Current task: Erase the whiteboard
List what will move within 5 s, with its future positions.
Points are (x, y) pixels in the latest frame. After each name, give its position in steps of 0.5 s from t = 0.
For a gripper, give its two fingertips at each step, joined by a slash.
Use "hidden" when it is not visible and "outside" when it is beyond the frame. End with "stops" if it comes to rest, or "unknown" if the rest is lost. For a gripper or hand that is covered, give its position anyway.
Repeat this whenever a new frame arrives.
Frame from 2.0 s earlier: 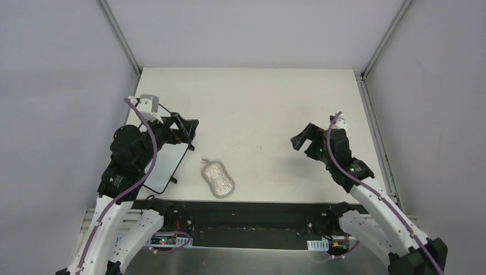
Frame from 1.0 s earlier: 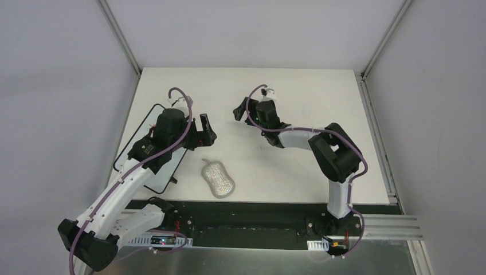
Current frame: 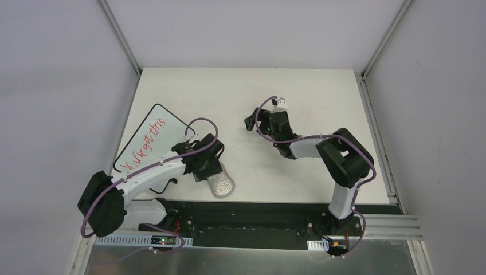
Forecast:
black-framed whiteboard: (156, 150) (156, 150) (156, 150) (156, 150) (156, 150) (156, 150) (156, 150) (156, 150) (156, 150) (166, 148) (173, 145)
silver mesh sponge: (218, 179) (218, 179) (218, 179) (206, 167) (193, 156) (174, 140) (156, 125) (148, 123) (150, 124) (157, 128) (166, 130)
robot's left gripper: (207, 177)/(218, 172) (210, 179)/(218, 175) (207, 182)/(216, 178) (213, 180)/(214, 179) (206, 168)/(206, 168) (163, 136)/(163, 136) (143, 122)/(143, 122) (135, 127)/(136, 127) (139, 127)/(140, 127) (143, 128)/(144, 128) (154, 128)/(155, 127)
robot's right gripper: (246, 119)/(263, 121) (246, 118)/(263, 121) (246, 118)/(263, 121) (246, 119)/(263, 122) (247, 120)/(263, 122) (247, 119)/(263, 122) (208, 142)/(220, 134) (189, 152)/(198, 143) (191, 149)/(193, 146) (199, 151)/(200, 150) (205, 148)/(207, 147)

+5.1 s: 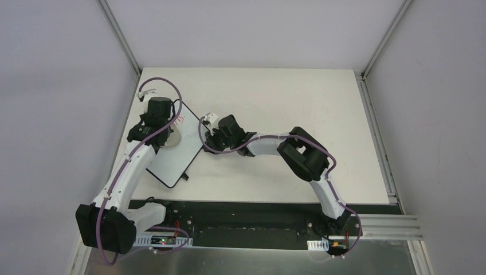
silver mesh sponge: (168, 130) (178, 128) (169, 126) (177, 130) (173, 130) (173, 126) (176, 122) (182, 121) (180, 119) (185, 120) (193, 122)
robot's left gripper: (157, 128)/(158, 128) (172, 128)/(173, 127) (160, 126)/(160, 126) (171, 130)/(171, 130) (165, 130)/(166, 130) (173, 127)/(174, 126) (171, 125)/(171, 125) (166, 119)/(167, 119) (173, 121)/(173, 120) (169, 112)/(169, 112) (186, 123)/(186, 123)

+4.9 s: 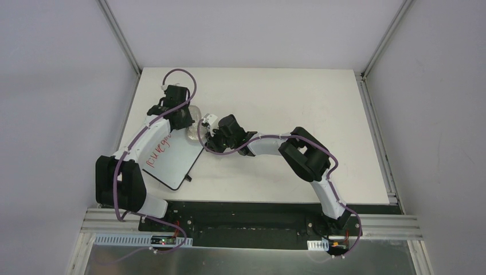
black-framed whiteboard: (175, 145) (175, 145) (175, 145) (175, 145) (175, 145) (175, 145) (176, 145) (180, 142) (187, 138) (205, 131) (219, 127)
silver mesh sponge: (194, 122) (185, 119) (185, 119) (183, 119) (186, 120) (175, 116) (184, 117) (190, 120) (175, 121) (179, 123) (187, 125)
robot's left gripper: (186, 123)/(187, 123) (164, 112)/(165, 112) (186, 121)/(186, 121) (166, 113)/(167, 113) (185, 120)/(185, 120) (159, 110)/(160, 110) (181, 112)/(182, 112) (179, 113)/(180, 113) (161, 113)/(161, 113) (171, 120)/(172, 120) (180, 123)/(180, 122)
robot's right gripper: (208, 148)/(209, 147) (208, 148)/(209, 147) (208, 148)/(209, 147) (208, 148)/(209, 147) (208, 148)/(209, 147) (207, 148)/(209, 147) (208, 148)/(209, 147) (207, 148)/(209, 147) (217, 146)/(218, 145) (236, 142)/(238, 140) (253, 137)/(265, 132)

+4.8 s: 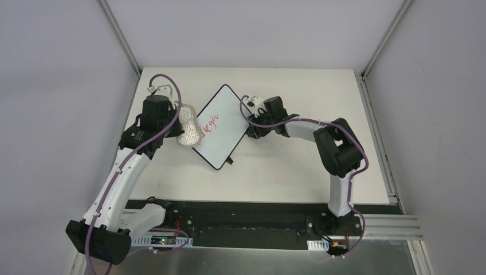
silver mesh sponge: (188, 126) (185, 123) (183, 120) (183, 120) (193, 123) (228, 153) (246, 173) (248, 177) (251, 178) (256, 179) (262, 181)
robot's left gripper: (179, 125)/(180, 125) (184, 119)/(184, 119) (181, 119)/(182, 119) (175, 120)/(175, 120) (187, 122)/(188, 122) (231, 152)/(231, 152) (239, 165)/(248, 169) (197, 120)/(218, 120) (187, 123)/(204, 117) (193, 129)/(207, 123) (197, 133)/(208, 128)
robot's right gripper: (249, 135)/(254, 131) (239, 154)/(253, 146) (227, 162)/(234, 156) (229, 161)/(230, 160) (246, 171)/(263, 165) (280, 154)/(299, 160) (279, 157)/(299, 164) (257, 162)/(276, 168) (224, 165)/(241, 169) (231, 173)/(244, 175) (244, 179)/(258, 179)

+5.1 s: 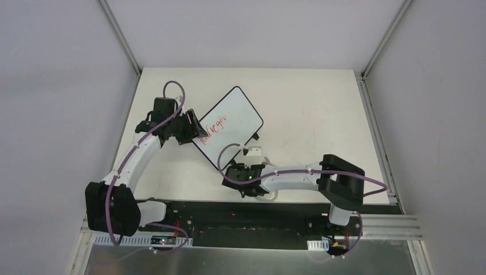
black-framed whiteboard: (226, 128) (226, 128) (226, 128) (226, 128) (226, 128) (237, 128) stops
silver mesh sponge: (263, 181) (263, 181) (263, 182) (263, 182) (263, 182) (263, 182) (263, 187) (264, 188) (264, 188) (273, 182) (282, 177)
robot's left gripper: (198, 138)/(207, 133) (191, 140)/(207, 132) (180, 116)/(199, 108) (181, 122)/(200, 116) (180, 121)/(200, 116) (183, 121)/(202, 116) (205, 111)/(219, 101) (215, 112)/(225, 106) (219, 119)/(226, 114) (221, 123)/(225, 121) (219, 123)/(225, 119)
robot's right gripper: (246, 181)/(260, 180) (245, 181)/(259, 180) (230, 171)/(244, 165) (231, 169)/(237, 166) (231, 163)/(235, 161) (242, 163)/(247, 162) (250, 170)/(263, 169) (250, 167)/(261, 172) (258, 177)/(268, 185) (263, 168)/(281, 176) (271, 159)/(287, 170)

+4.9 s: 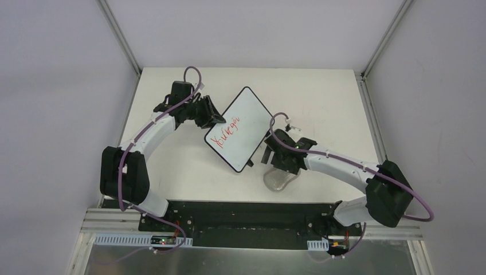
black-framed whiteboard: (240, 129) (240, 129) (240, 129) (240, 129) (240, 129) (239, 128) (239, 126) (238, 124) (238, 122) (236, 121) (235, 119)
silver mesh sponge: (282, 177) (282, 177) (282, 176) (282, 174) (267, 162) (255, 147) (246, 133) (236, 119) (237, 115) (234, 120) (235, 121)
robot's right gripper: (266, 161)/(286, 168) (274, 153)/(285, 166) (277, 163)/(284, 171) (282, 168)/(282, 168) (267, 156)/(267, 157) (248, 124)/(248, 124) (237, 114)/(237, 114) (229, 114)/(229, 114) (229, 110)/(230, 110) (232, 118)/(232, 118) (228, 117)/(228, 117)

